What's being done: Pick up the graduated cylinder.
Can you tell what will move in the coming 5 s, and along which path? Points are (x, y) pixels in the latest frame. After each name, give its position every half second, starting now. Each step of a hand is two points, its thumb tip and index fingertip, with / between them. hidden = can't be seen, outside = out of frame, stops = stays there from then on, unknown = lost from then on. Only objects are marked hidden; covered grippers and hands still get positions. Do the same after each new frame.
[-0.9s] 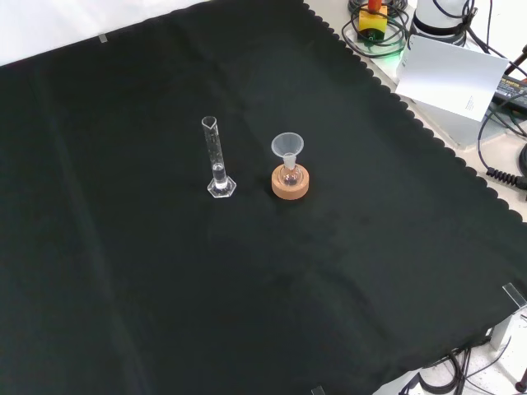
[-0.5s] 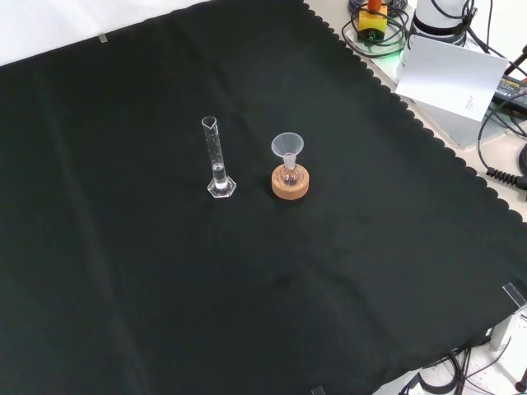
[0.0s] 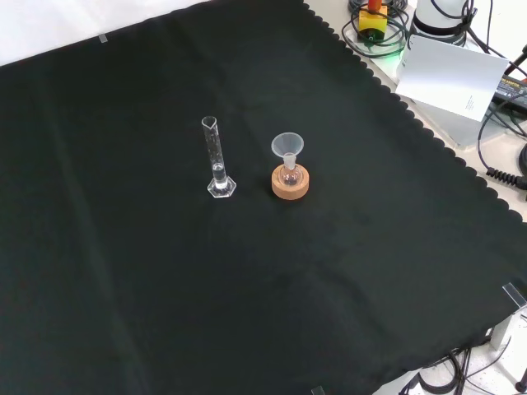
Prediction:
white five-fingered robot hand: outside outside outside (225, 49)/(170, 44) (231, 73)/(172, 69) (236, 101)/(178, 100) (236, 105)/(184, 107) (238, 114)/(189, 116) (240, 124)/(192, 125) (240, 133)/(193, 134) (240, 142)/(194, 144)

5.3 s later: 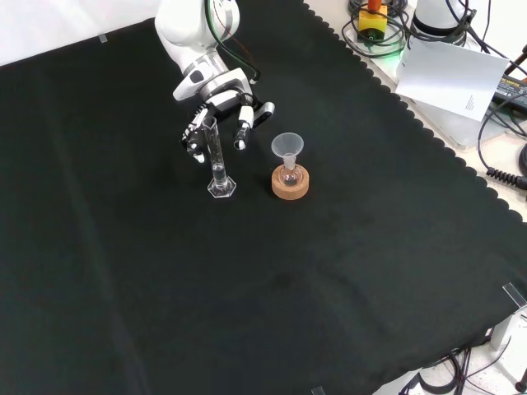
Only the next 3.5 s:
white five-fingered robot hand: (240, 147)/(194, 149) (239, 151)/(195, 152) (238, 155)/(195, 156) (237, 158)/(195, 159) (235, 160)/(196, 161) (230, 159)/(199, 162) (226, 158)/(204, 161) (224, 156)/(205, 157)

